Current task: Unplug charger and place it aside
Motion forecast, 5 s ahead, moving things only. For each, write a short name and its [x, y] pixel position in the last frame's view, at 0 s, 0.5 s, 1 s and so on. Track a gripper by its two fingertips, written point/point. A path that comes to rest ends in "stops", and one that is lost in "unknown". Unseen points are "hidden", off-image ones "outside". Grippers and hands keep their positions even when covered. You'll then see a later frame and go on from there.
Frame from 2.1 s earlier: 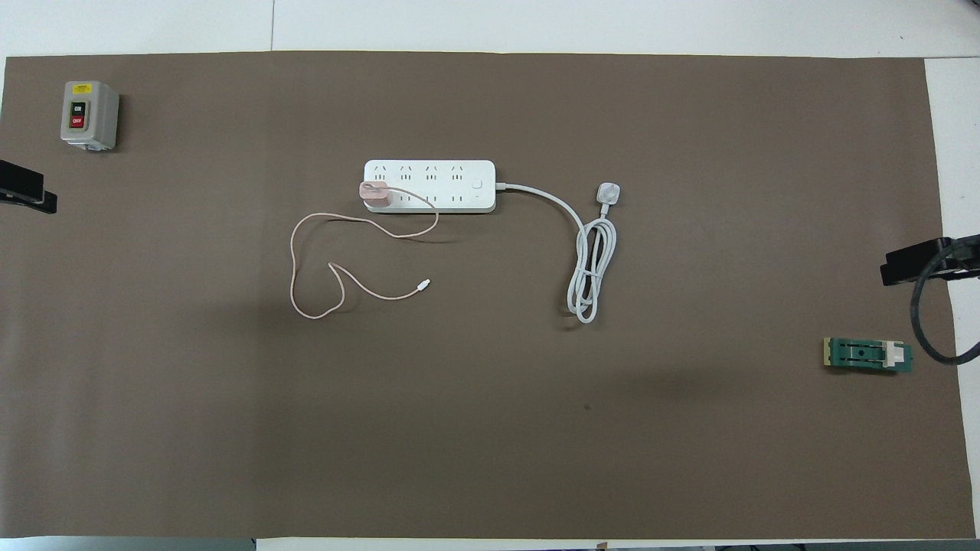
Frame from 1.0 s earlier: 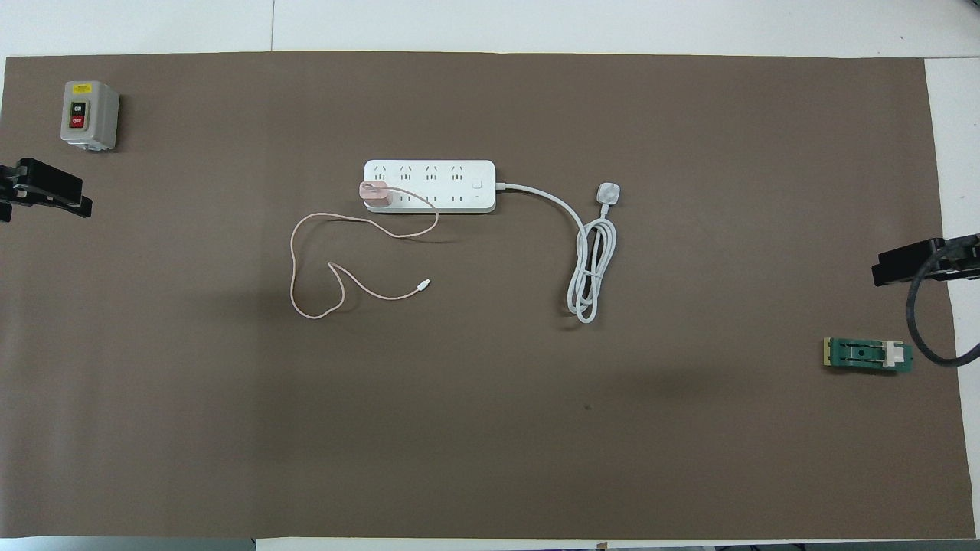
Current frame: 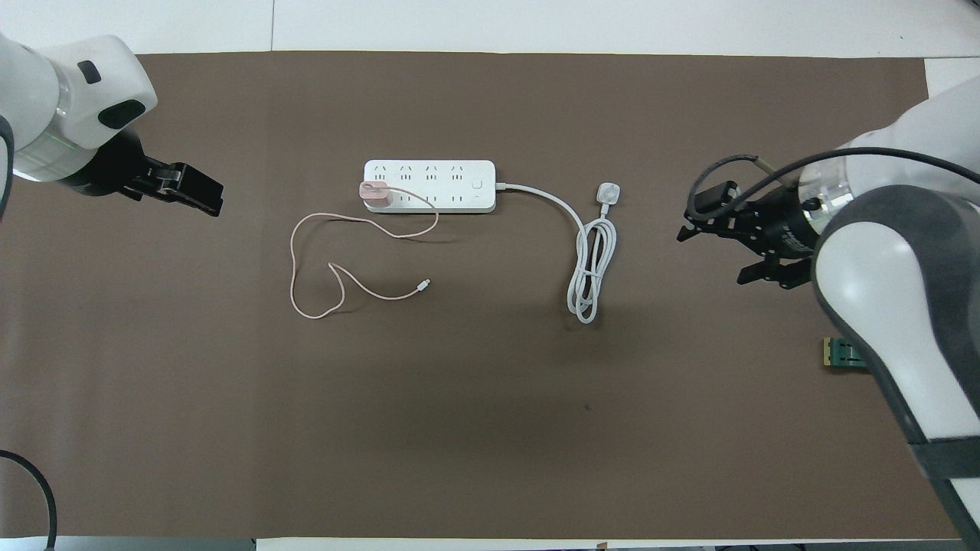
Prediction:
robot's left gripper: [229, 206]/[157, 189] [235, 199]/[163, 181] [289, 199]/[224, 180] [274, 186]/[209, 197] [285, 173]/[226, 203] [317, 152]/[272, 199] [317, 123]/[303, 183] [345, 147]/[346, 202] [367, 157]/[369, 210] [373, 167]/[375, 208] [380, 183]/[381, 201]
robot's right gripper: [684, 269]/[637, 223] [566, 250]/[539, 192] [502, 230]/[488, 174] [485, 212]/[480, 159] [476, 202]/[471, 151] [478, 207]/[470, 156] stops

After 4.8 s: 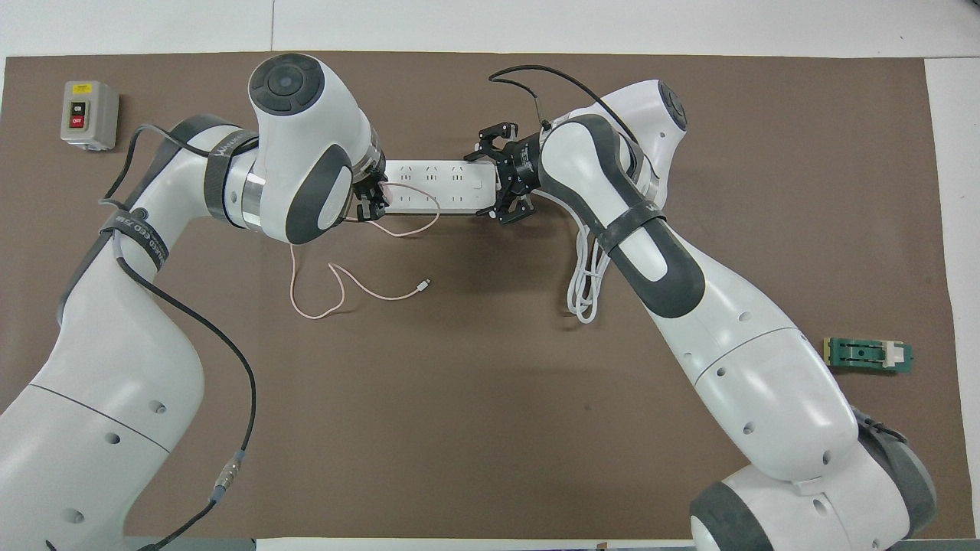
pink charger with cable: [374, 191] [374, 191] [374, 191] [373, 189] [359, 182] [319, 167] [280, 158] [204, 185] [167, 230] [179, 246] [184, 266]
robot's left gripper: [379, 177]/[381, 203] [380, 183]/[381, 201] [380, 183]/[381, 201] [380, 183]/[380, 201] [354, 180]/[353, 199] [326, 168]/[320, 186] [291, 158]/[277, 173] [194, 187]/[173, 194] [161, 242]/[143, 242] [183, 249]/[168, 251] [179, 248]/[139, 253]
robot's right gripper: [479, 210]/[468, 162] [479, 210]/[468, 162] [479, 210]/[468, 162] [479, 210]/[468, 162] [479, 210]/[468, 162] [479, 210]/[468, 162] [485, 212]/[472, 162] [511, 218]/[496, 168] [594, 215]/[569, 163] [728, 228]/[680, 179] [818, 228]/[748, 200]

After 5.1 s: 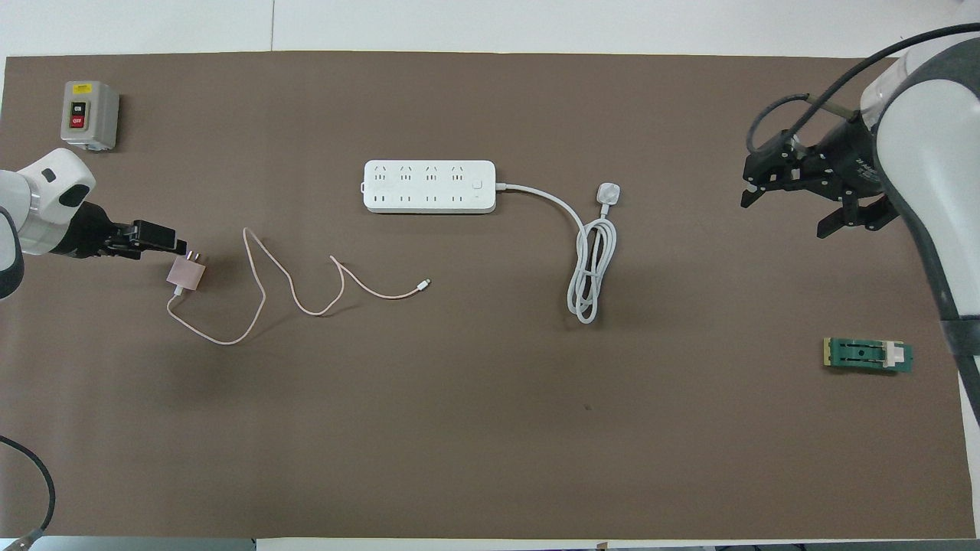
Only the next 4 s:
robot's left gripper: [173, 248]/[127, 253] [142, 233]/[91, 242] [43, 216]/outside [17, 207]/outside [47, 221]/outside [76, 240]/outside [93, 249]/[7, 255] stops
robot's right gripper: [840, 222]/[767, 202] [911, 206]/[833, 211] outside/[917, 221] outside/[893, 264] [972, 245]/[885, 256] stops

